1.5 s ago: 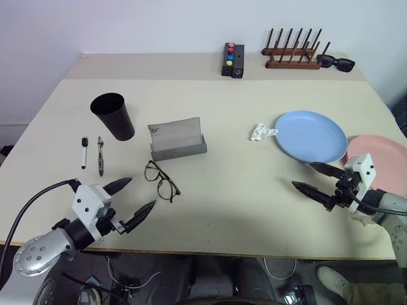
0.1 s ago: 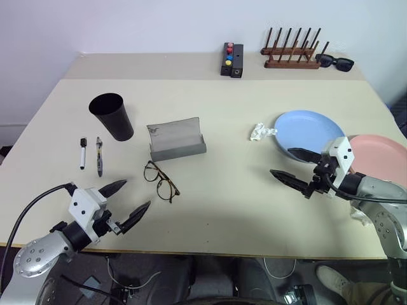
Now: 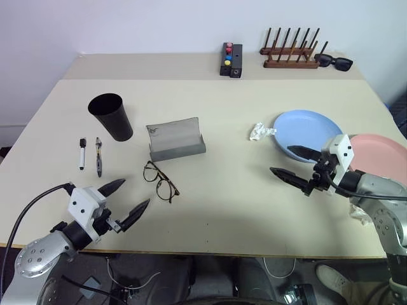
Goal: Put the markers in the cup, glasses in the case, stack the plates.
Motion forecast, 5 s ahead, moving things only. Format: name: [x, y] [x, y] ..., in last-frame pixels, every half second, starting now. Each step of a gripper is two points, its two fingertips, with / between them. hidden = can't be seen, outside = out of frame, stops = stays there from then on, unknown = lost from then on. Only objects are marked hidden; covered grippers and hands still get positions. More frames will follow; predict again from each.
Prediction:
clear pen with black grip: [100, 156] [99, 156] [98, 156] [97, 156] [97, 156] [97, 156] [97, 156] [96, 156] [77, 145] [33, 96] [45, 77]
left gripper: [125, 179]/[150, 199] [108, 166]/[136, 182] [91, 154]/[122, 165] [72, 140]/[107, 149] [69, 145]/[101, 153] [75, 142]/[106, 150] [80, 143]/[110, 149] [94, 153]/[98, 154] [75, 144]/[79, 144] [38, 105]/[43, 103] [48, 85]/[53, 83]
right gripper: [287, 147]/[270, 168] [269, 140]/[255, 164] [251, 134]/[241, 161] [232, 133]/[226, 162] [230, 132]/[224, 162] [231, 132]/[223, 160] [234, 133]/[226, 162] [237, 133]/[228, 161] [237, 130]/[228, 158] [235, 122]/[226, 150] [237, 111]/[226, 138]

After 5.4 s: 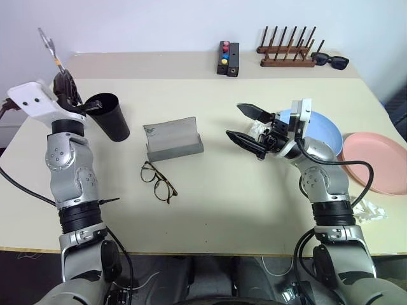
clear pen with black grip: [60, 65] [70, 73] [71, 68] [76, 66] hidden [101, 114] [103, 113] stops
left gripper: [60, 72]/[66, 70] [69, 80]/[76, 78] [69, 73]/[76, 72] [74, 72]/[81, 71] [70, 75]/[96, 75] [36, 70]/[75, 63] [15, 106]/[55, 95] [26, 139]/[65, 138] [41, 139]/[76, 142] [51, 144]/[83, 148] [67, 153]/[71, 153]
right gripper: [237, 104]/[225, 131] [237, 104]/[225, 131] [237, 104]/[225, 131] [238, 104]/[225, 130] [238, 104]/[226, 130] [238, 106]/[226, 131] [239, 111]/[228, 138] [232, 125]/[226, 155] [225, 134]/[222, 166] stops

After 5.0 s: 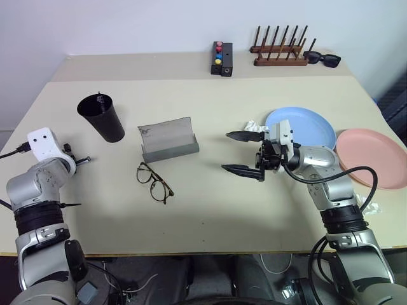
white marker with black cap: [71, 158] [11, 127] [46, 64] [54, 60] [59, 69] [68, 79] [76, 79] hidden hidden hidden hidden
left gripper: [67, 153]/[71, 153] [6, 125]/[13, 122] [41, 62]/[49, 59] [49, 57]/[57, 55] [54, 65]/[62, 64] [63, 75]/[70, 75] [72, 76]/[79, 75] [63, 74]/[95, 74] [82, 64]/[118, 71] [129, 97]/[153, 116] [155, 126]/[165, 150]
right gripper: [226, 134]/[221, 165] [226, 132]/[221, 163] [225, 117]/[216, 146] [227, 112]/[217, 140] [228, 111]/[217, 138] [228, 112]/[217, 139] [228, 111]/[217, 138] [229, 112]/[217, 138] [236, 117]/[224, 146] [245, 126]/[235, 154] [251, 139]/[242, 166]

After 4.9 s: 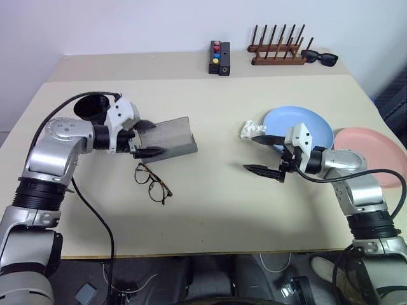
gray glasses case: [167, 140] [169, 140] [169, 140] [169, 140] [168, 137] [177, 140] [181, 146] [183, 151] stops
left gripper: [156, 125]/[167, 150] [150, 130]/[158, 151] [151, 136]/[157, 158] [155, 142]/[159, 161] [157, 149]/[159, 156] [163, 152]/[165, 157] [165, 158]/[168, 163] [167, 164]/[169, 170] [167, 166]/[170, 172] [167, 166]/[169, 172] [169, 158]/[170, 175]

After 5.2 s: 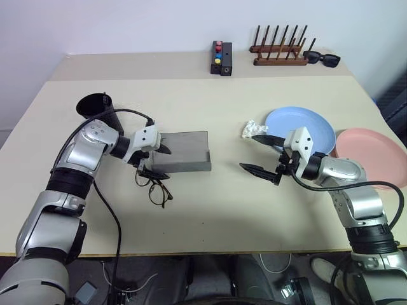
left gripper: [171, 153]/[170, 177] [163, 121]/[169, 147] [144, 141]/[139, 170] [150, 152]/[135, 180] [153, 159]/[134, 184] [157, 159]/[140, 182] [155, 166]/[142, 183] [155, 175]/[146, 186] [155, 178]/[147, 186] stops
right gripper: [251, 137]/[239, 164] [263, 151]/[254, 179] [267, 154]/[258, 183] [264, 150]/[254, 178] [265, 149]/[253, 176] [264, 150]/[252, 177] [262, 150]/[250, 177] [261, 150]/[249, 177] [260, 151]/[248, 178] stops

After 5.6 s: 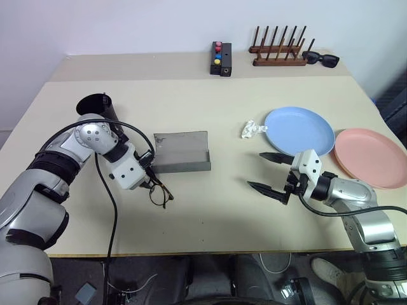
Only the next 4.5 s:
tortoiseshell eyeglasses: [154, 186] [155, 186] [166, 195] [170, 200] [174, 185] [178, 136] [186, 146] [192, 154] [189, 158] [185, 159]
left gripper: [156, 181]/[152, 188] [157, 182]/[155, 184] [169, 189]/[166, 192] [171, 192]/[168, 196] [175, 178]/[173, 182] [178, 130]/[176, 133] [187, 139]/[185, 143] [193, 148]/[191, 151] [190, 152]/[188, 156] [187, 153]/[185, 156]

